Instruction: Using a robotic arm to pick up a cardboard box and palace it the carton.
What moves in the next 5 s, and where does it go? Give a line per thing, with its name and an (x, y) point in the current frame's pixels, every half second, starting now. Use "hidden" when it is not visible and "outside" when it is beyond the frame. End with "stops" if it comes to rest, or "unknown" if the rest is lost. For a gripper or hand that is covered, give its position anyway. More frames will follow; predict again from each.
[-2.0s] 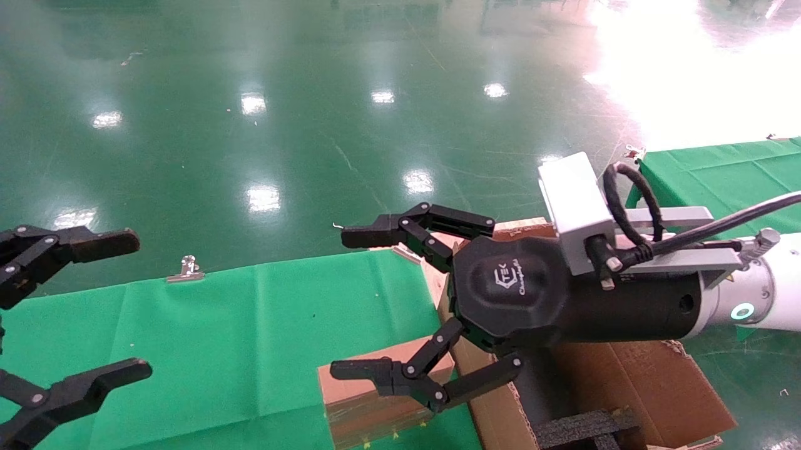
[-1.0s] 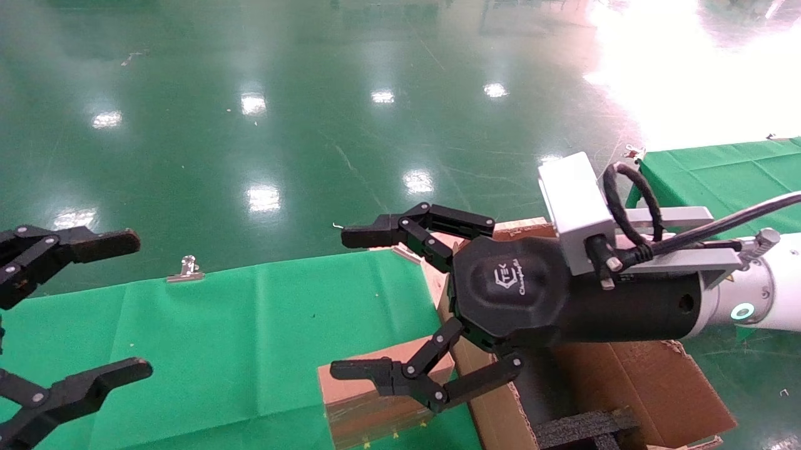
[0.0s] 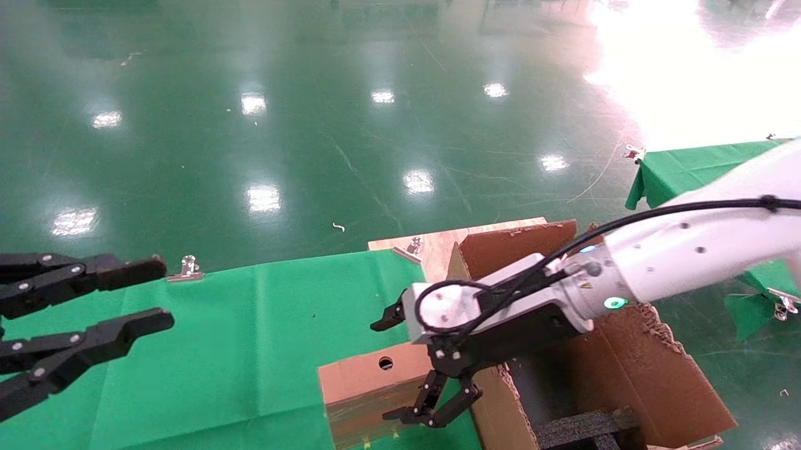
small brown cardboard box: (388, 392) (388, 392) (388, 392) (385, 376) (381, 356) (377, 336) (444, 310) (521, 283) (599, 256) (615, 267) (621, 284)
robot's left gripper: (21, 322) (26, 320) (26, 320) (23, 321) (9, 324) outside stops
robot's right gripper: (390, 371) (398, 372) (400, 371) (397, 373) (394, 375) (388, 319) (405, 184) (500, 169) (631, 216) (652, 254) (647, 249)

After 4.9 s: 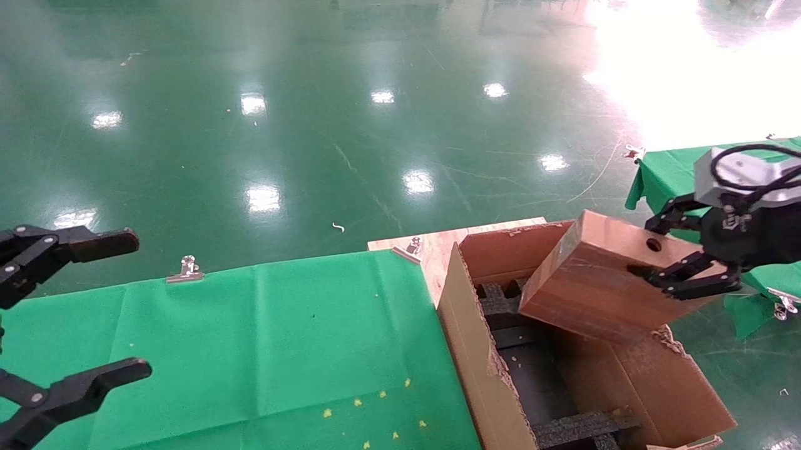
small brown cardboard box: (619, 279) (625, 299) (632, 324) (634, 327) (636, 330) (626, 335) (615, 344) (601, 352) (597, 359) stops
robot's right gripper: (648, 249) (645, 276) (652, 296) (655, 301) (651, 306) (642, 315) (627, 323) (608, 339) (606, 354) stops

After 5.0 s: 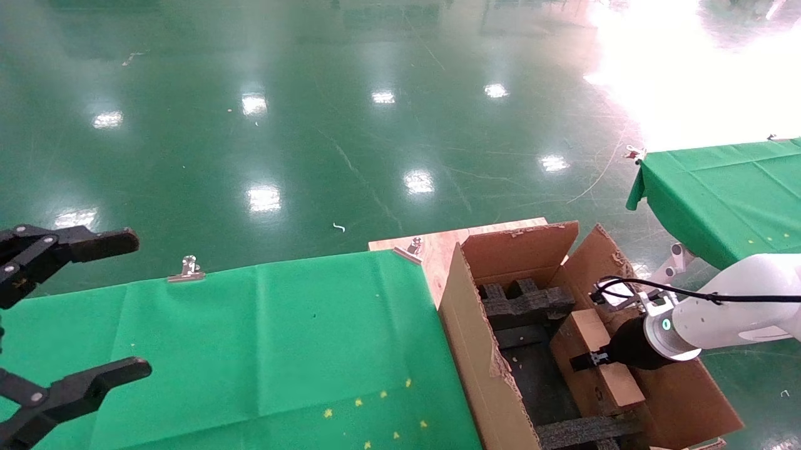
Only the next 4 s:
small brown cardboard box: (596, 364) (587, 359) (572, 366) stops
robot's right gripper: (602, 359) (606, 348) (582, 286) (506, 217) (491, 211) (430, 238) (381, 262) (357, 283) (363, 300)

